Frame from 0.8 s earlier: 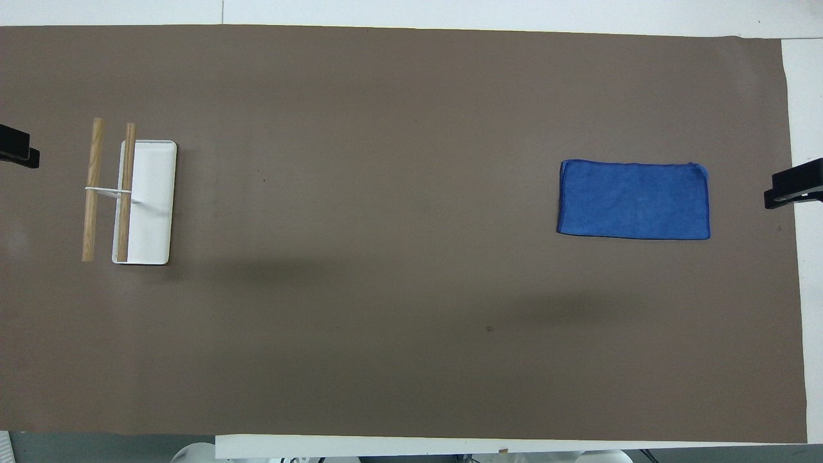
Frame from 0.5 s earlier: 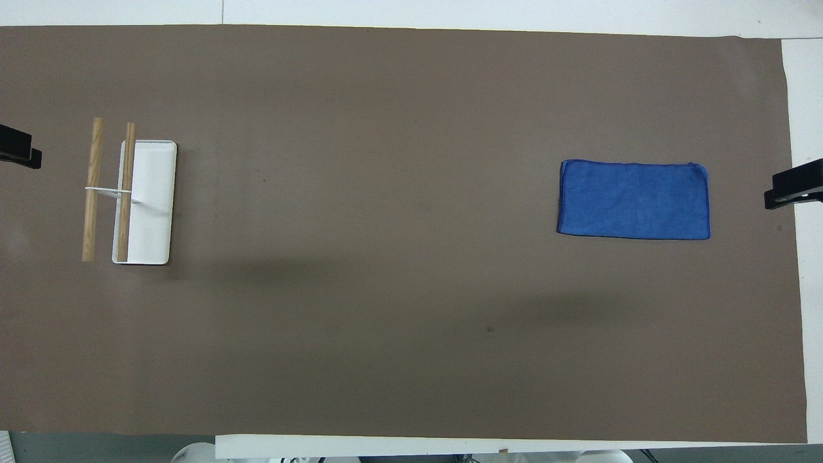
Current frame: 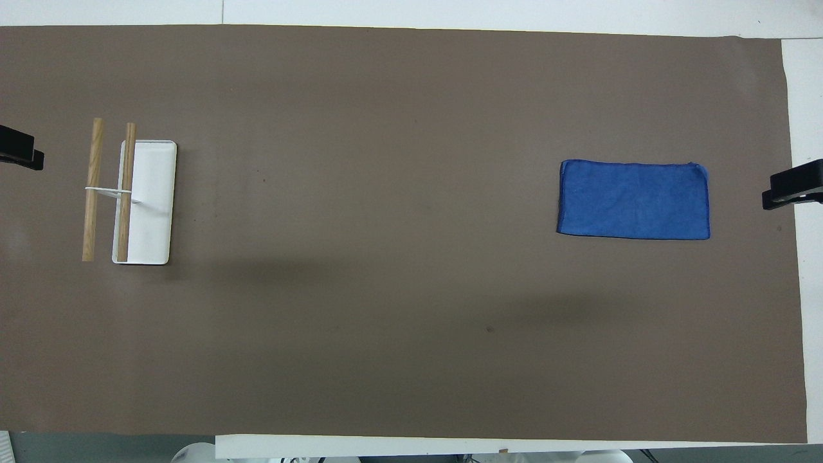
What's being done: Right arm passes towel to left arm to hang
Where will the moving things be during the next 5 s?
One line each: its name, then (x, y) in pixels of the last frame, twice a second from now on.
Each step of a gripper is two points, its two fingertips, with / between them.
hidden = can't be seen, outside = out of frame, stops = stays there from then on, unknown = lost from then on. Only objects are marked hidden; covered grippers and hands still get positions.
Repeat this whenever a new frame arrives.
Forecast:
blue towel: (634, 199) (634, 199) (634, 199) (634, 199) (634, 199) (634, 199) (634, 199) (602, 182) (517, 186) (382, 197) (302, 204)
robot's left gripper: (32, 163)/outside (30, 163)/outside (30, 163)/outside (30, 163)/outside (30, 163)/outside (30, 163)/outside (30, 163)/outside (30, 163)/outside (30, 163)/outside (30, 163)/outside (51, 135)/outside
robot's right gripper: outside/(768, 201) outside/(760, 188) (706, 181)/(652, 178) (658, 195)/(621, 193) (644, 199)/(614, 200) (636, 204)/(617, 205) (629, 205)/(625, 205) (620, 180)/(618, 180) (511, 169)/(510, 168) (397, 167)/(396, 165) (306, 180)/(305, 178)

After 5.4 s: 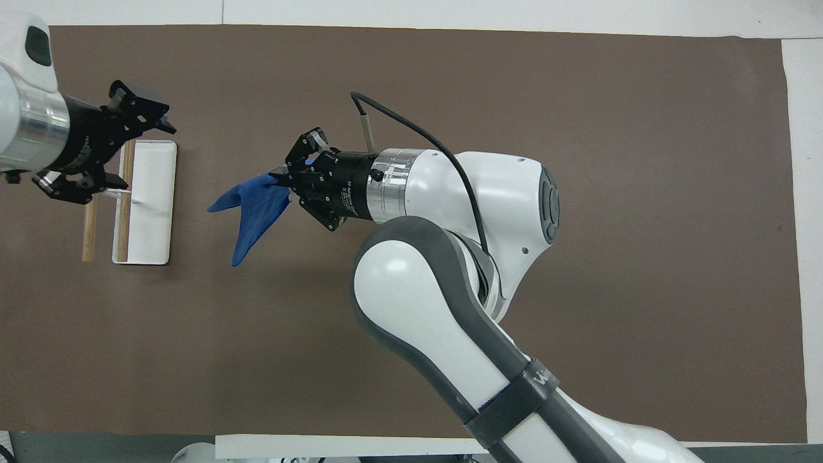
blue towel: (256, 208) (260, 212) (261, 212) (264, 212) (267, 211) (213, 211) (139, 181) (113, 168) (109, 163) stops
robot's left gripper: (154, 128)/(106, 175) (202, 171)/(178, 218) (225, 190)/(209, 230) (226, 214)/(225, 215) (227, 212)/(226, 213) (157, 194)/(156, 195) (14, 155)/(14, 155) outside outside (45, 152)/(15, 179) outside
robot's right gripper: (277, 178)/(276, 176) (276, 179)/(275, 176) (277, 179)/(276, 177) (277, 180)/(277, 177) (280, 186)/(275, 171) (365, 180)/(323, 147) (546, 138)/(496, 135) (676, 140)/(607, 145) (796, 177)/(710, 176) outside/(749, 187) outside/(767, 190)

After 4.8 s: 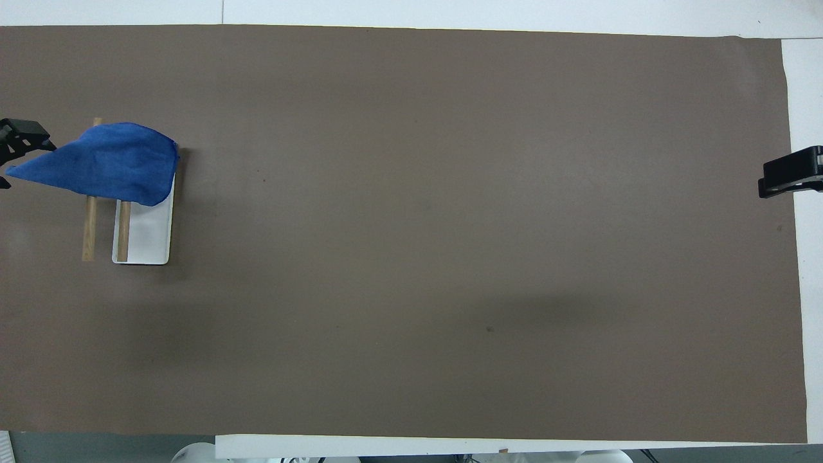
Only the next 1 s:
robot's left gripper: (21, 139)/outside outside (42, 151)/outside

